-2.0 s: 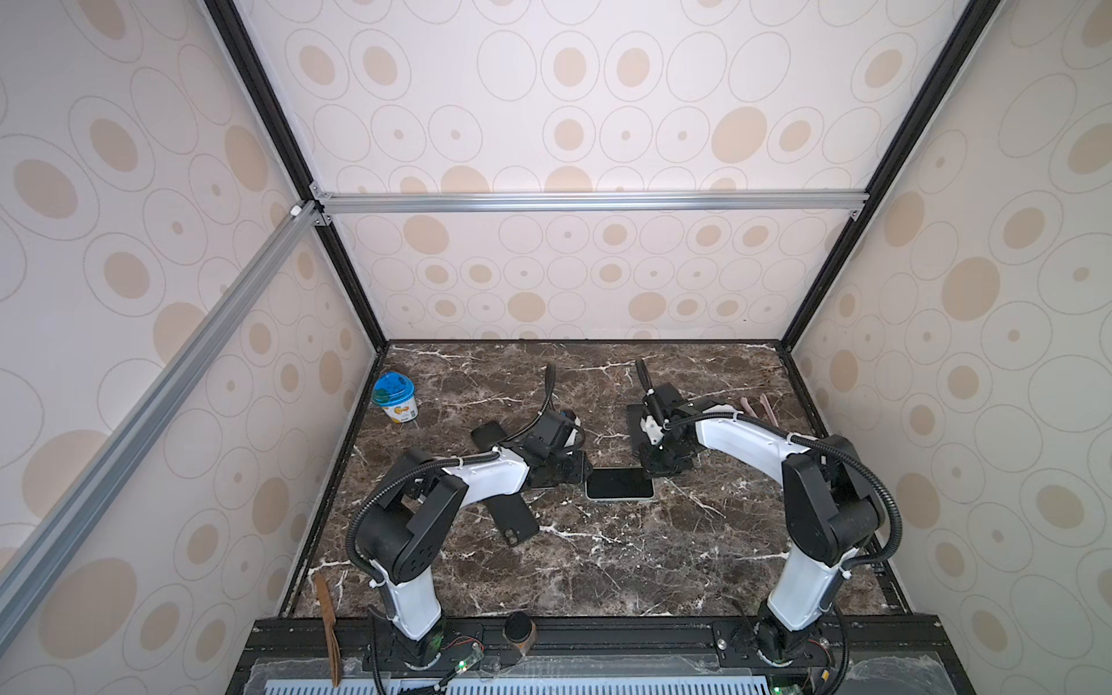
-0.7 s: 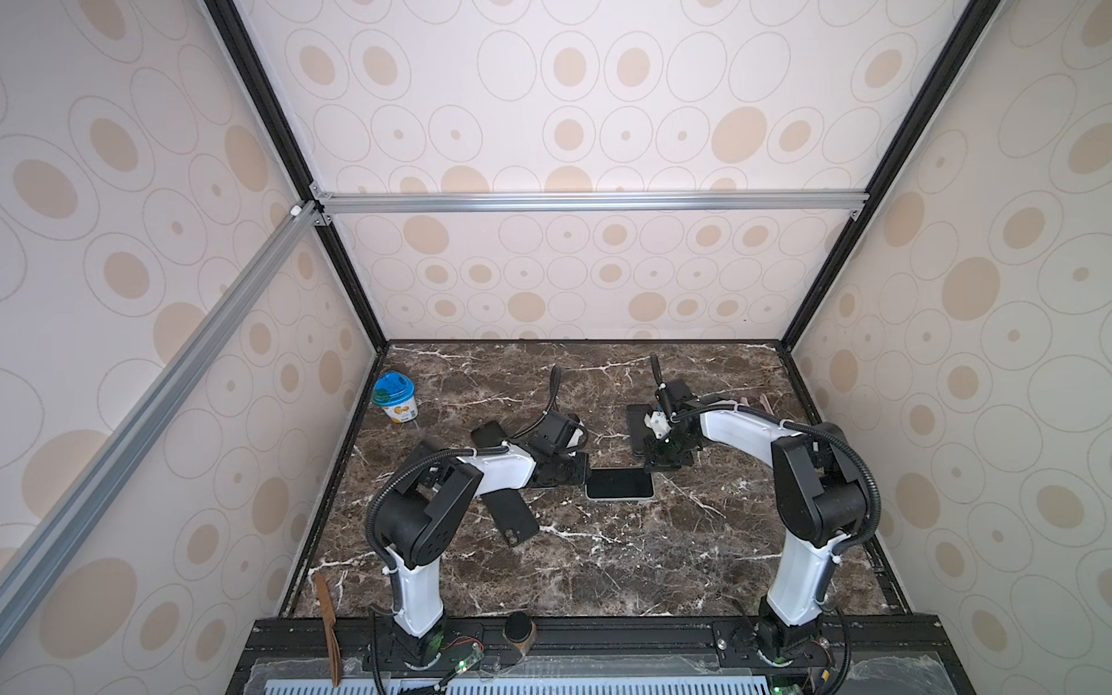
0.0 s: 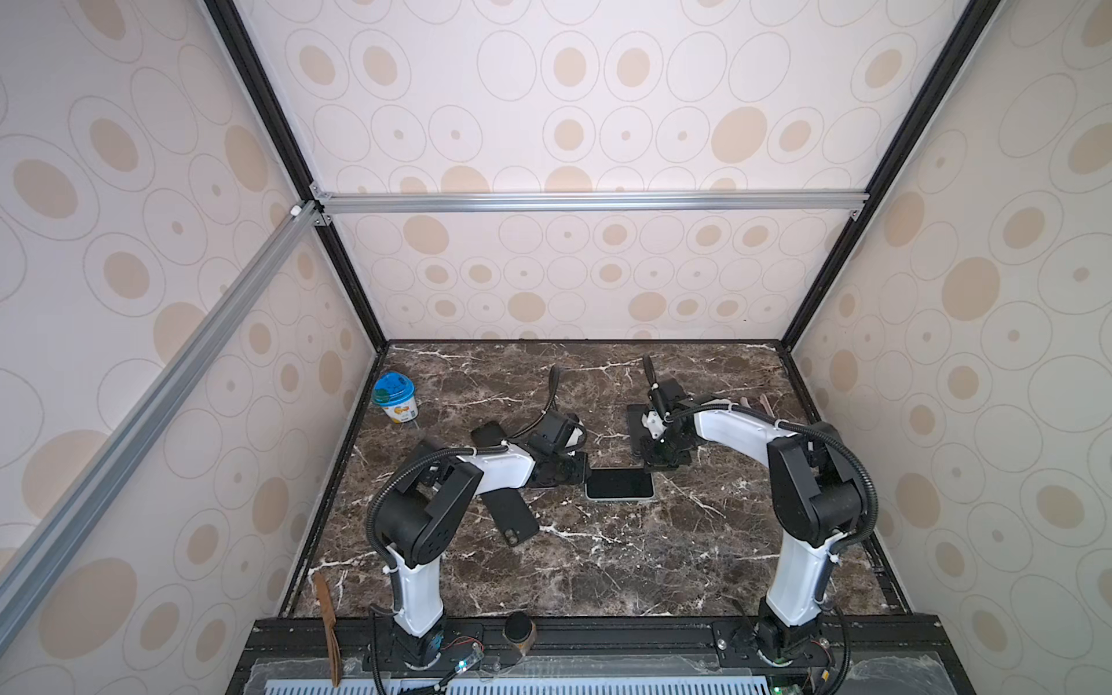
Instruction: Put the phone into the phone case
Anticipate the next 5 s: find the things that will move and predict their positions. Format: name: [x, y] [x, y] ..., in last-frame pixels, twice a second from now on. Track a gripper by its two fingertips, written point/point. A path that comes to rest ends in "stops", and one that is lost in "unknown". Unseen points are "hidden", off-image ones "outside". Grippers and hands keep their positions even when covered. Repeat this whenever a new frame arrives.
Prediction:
left gripper: [587, 476]/[587, 469] [587, 476]/[587, 469] [587, 476]/[587, 469] [584, 475]/[584, 467] [581, 475]/[581, 465] [572, 475]/[572, 463] [554, 476]/[554, 460] [538, 482]/[538, 466] stops
right gripper: [652, 471]/[648, 466] [650, 471]/[646, 466] [648, 471]/[645, 466] [643, 477]/[636, 467] [637, 483]/[627, 468] [632, 489]/[623, 470] [627, 497]/[624, 471] [624, 500]/[624, 469] [622, 502]/[624, 471] [619, 500]/[628, 473] [614, 497]/[633, 476]

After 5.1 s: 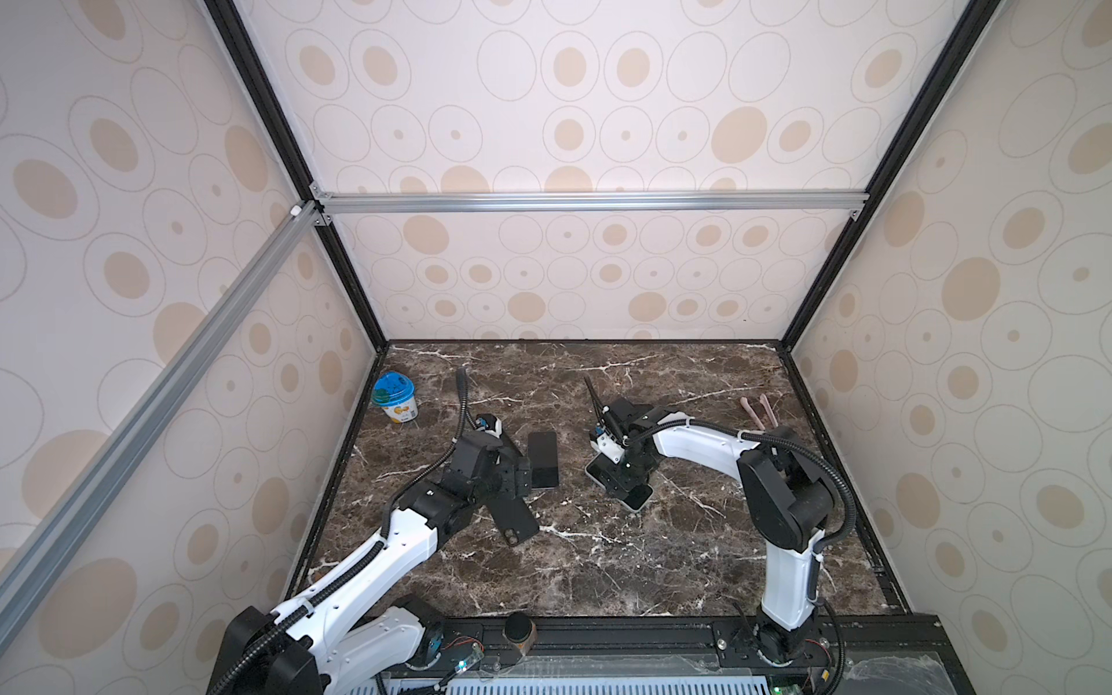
phone in white case: [619, 481] [648, 425] [665, 384] [662, 377] [671, 386] stops
left gripper: [530, 485]/[530, 469] [532, 485]/[532, 469] [533, 485]/[533, 469] [528, 487]/[528, 471] [528, 487]/[528, 471] [528, 487]/[528, 471] [528, 487]/[528, 471] [528, 487]/[528, 471] [529, 487]/[529, 471] [531, 487]/[531, 471] [517, 504]/[523, 489]
right gripper: [613, 497]/[634, 476] [638, 435]/[665, 424] [652, 389]/[682, 385] [646, 381]/[678, 379] [655, 387]/[686, 386] [652, 391]/[685, 389] [650, 391]/[685, 389] [649, 392]/[686, 390] [657, 392]/[689, 389] [673, 390]/[694, 385] [668, 414]/[676, 401]

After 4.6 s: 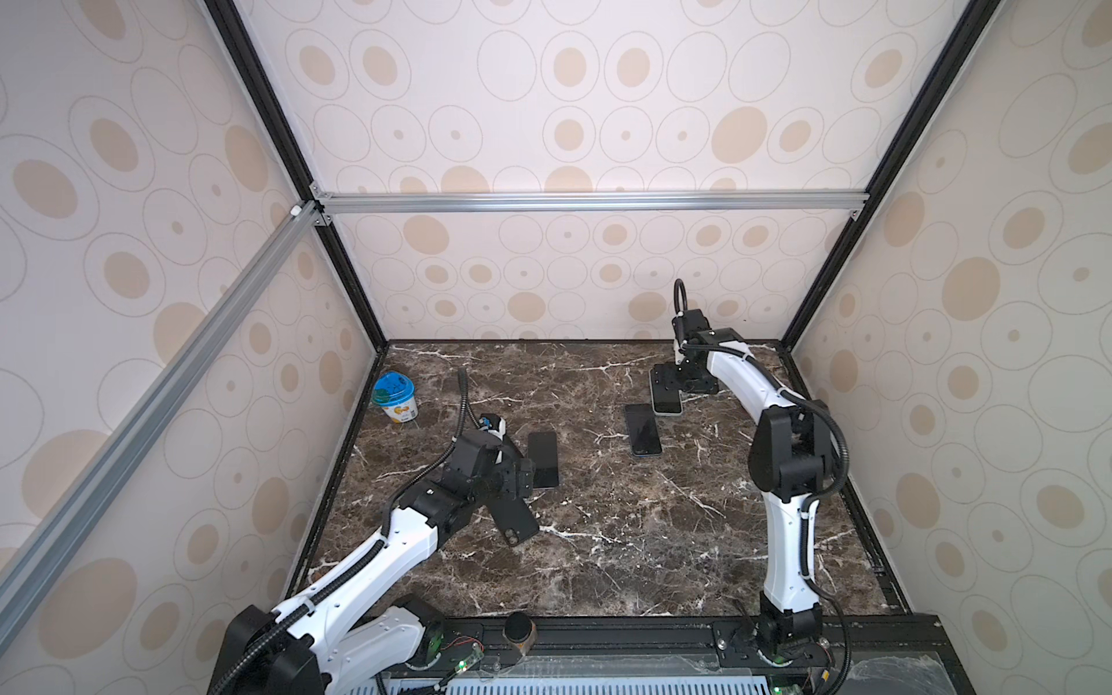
black phone case: [509, 513] [509, 513] [509, 513] [509, 513] [509, 514] [516, 485] [559, 471] [594, 500] [612, 514] stops
left gripper: [532, 487]/[532, 471] [513, 509]/[521, 493] [500, 525]/[512, 510] [497, 528]/[507, 517] [497, 525]/[504, 518] [506, 497]/[511, 490] [542, 478]/[549, 473] [577, 497]/[582, 492] [591, 507]/[599, 500] [580, 502]/[587, 487] [551, 497]/[554, 481]
right gripper: [676, 389]/[695, 384] [666, 420]/[671, 405] [661, 435]/[660, 416] [660, 438]/[659, 419] [660, 442]/[659, 423] [659, 452]/[657, 433] [667, 460]/[665, 443] [674, 481]/[672, 464] [665, 488]/[664, 473] [646, 497]/[645, 485] [641, 493]/[636, 485]

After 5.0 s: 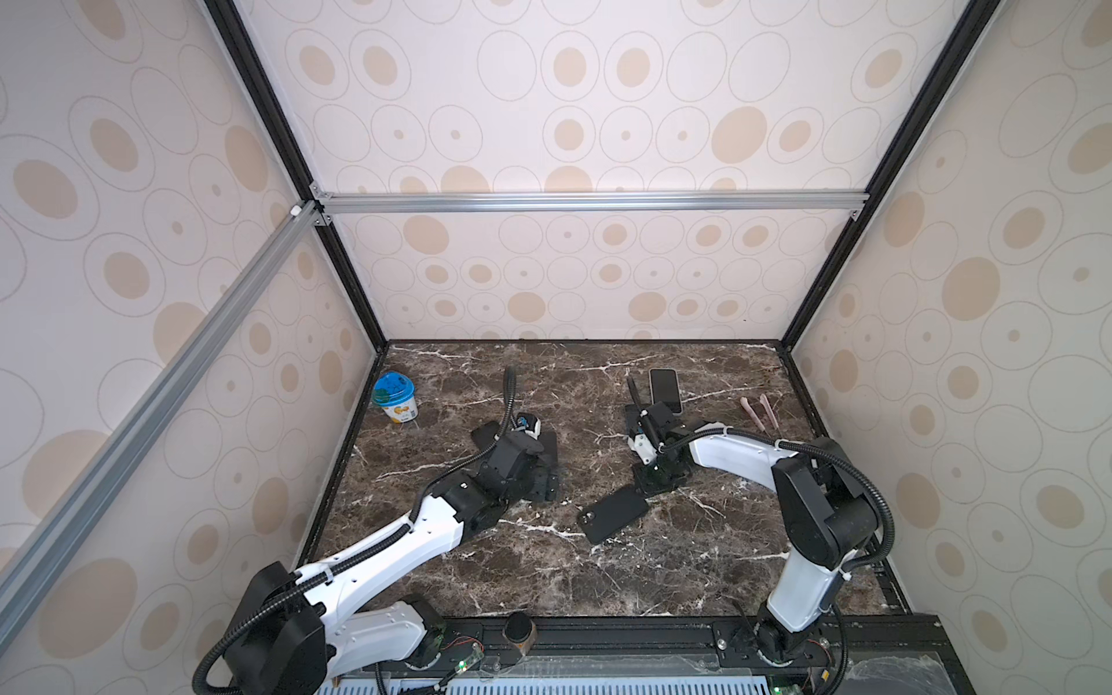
left gripper: [551, 497]/[554, 481] [545, 499]/[549, 482] [539, 500]/[544, 483] [539, 500]/[544, 483] [539, 500]/[544, 483] [539, 500]/[544, 483] [537, 498]/[543, 480] [533, 496]/[538, 478] [534, 496]/[537, 479] [543, 491]/[546, 473] [560, 472]/[561, 454]
right gripper: [641, 493]/[636, 485] [640, 492]/[635, 484] [639, 490]/[634, 483] [641, 487]/[635, 480] [636, 481]/[626, 470] [656, 452]/[637, 444] [664, 430]/[627, 429] [660, 427]/[625, 428] [660, 427]/[628, 428] [658, 431]/[627, 435] [647, 436]/[617, 443]

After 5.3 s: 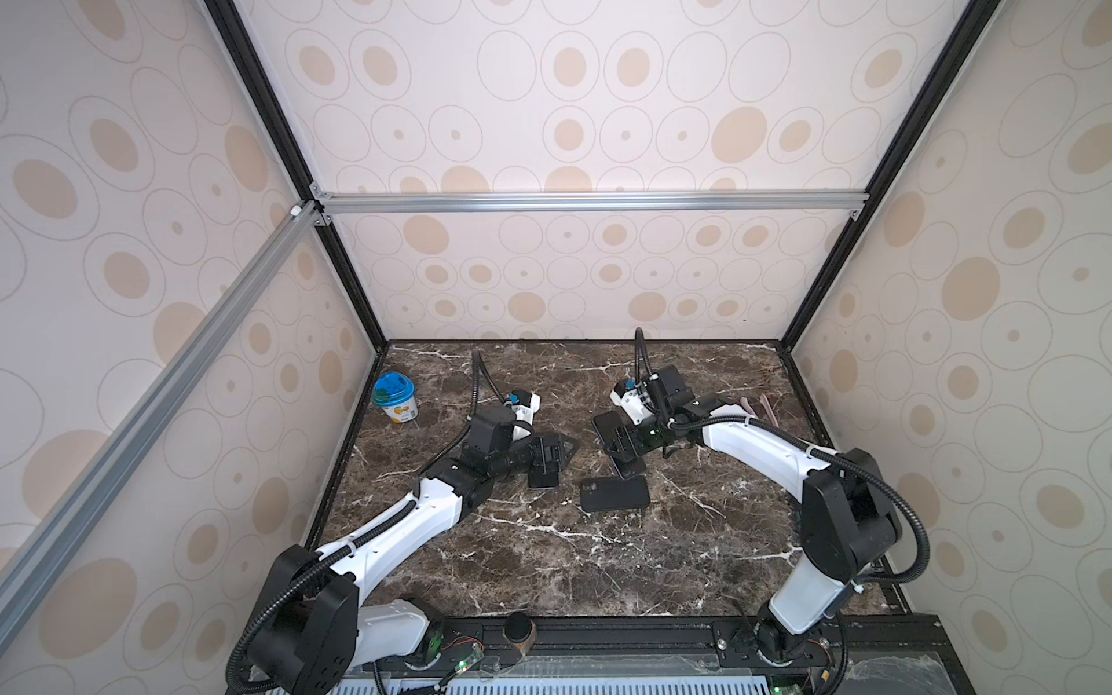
black phone: [619, 443] [600, 445] [587, 448] [584, 451] [582, 453] [585, 445] [585, 423] [582, 400] [583, 392] [583, 386] [586, 396]
left gripper: [572, 459]/[572, 440] [568, 453]/[566, 434] [566, 450]/[563, 431] [567, 447]/[564, 432] [568, 443]/[565, 433] [570, 436]/[567, 430] [566, 417]/[562, 412] [558, 398]/[555, 391] [558, 388]/[555, 381] [556, 383]/[551, 375] [558, 401]/[554, 389]
right gripper: [634, 441]/[606, 450] [617, 446]/[590, 455] [604, 449]/[578, 460] [601, 453]/[575, 463] [600, 455]/[573, 466] [599, 455]/[576, 466] [601, 449]/[592, 450] [605, 436]/[609, 425] [602, 416]/[606, 409] [605, 408]/[608, 402] [612, 417]/[616, 411]

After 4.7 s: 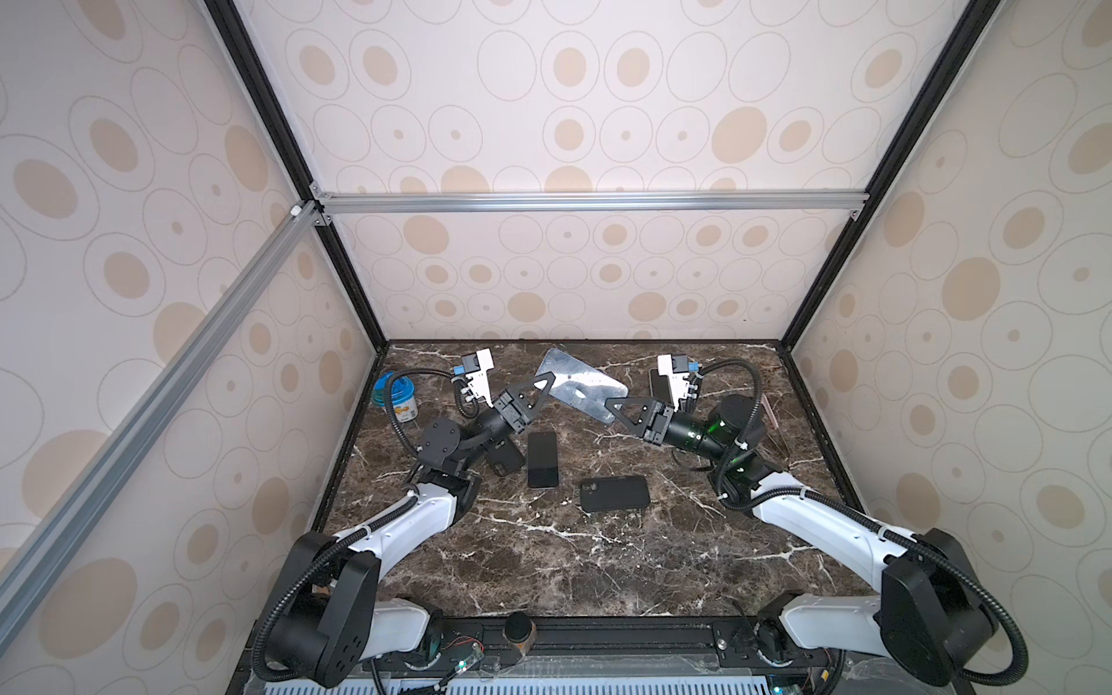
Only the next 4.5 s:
black phone: [582, 386] [589, 404] [619, 415] [625, 458] [616, 480] [613, 483] [612, 483] [612, 486] stops
left gripper: [554, 382]/[549, 374] [560, 414]/[557, 400] [551, 450]/[549, 429] [567, 480]/[567, 463] [583, 493]/[583, 479] [587, 495]/[587, 481] [587, 498]/[587, 486] stops
right gripper: [606, 407]/[610, 401] [616, 424]/[619, 418] [645, 426]/[646, 417] [650, 456]/[649, 449] [645, 472]/[642, 465] [643, 474]/[640, 467] [641, 474]/[638, 467] [641, 480]/[638, 473] [645, 492]/[643, 483] [646, 494]/[645, 483]

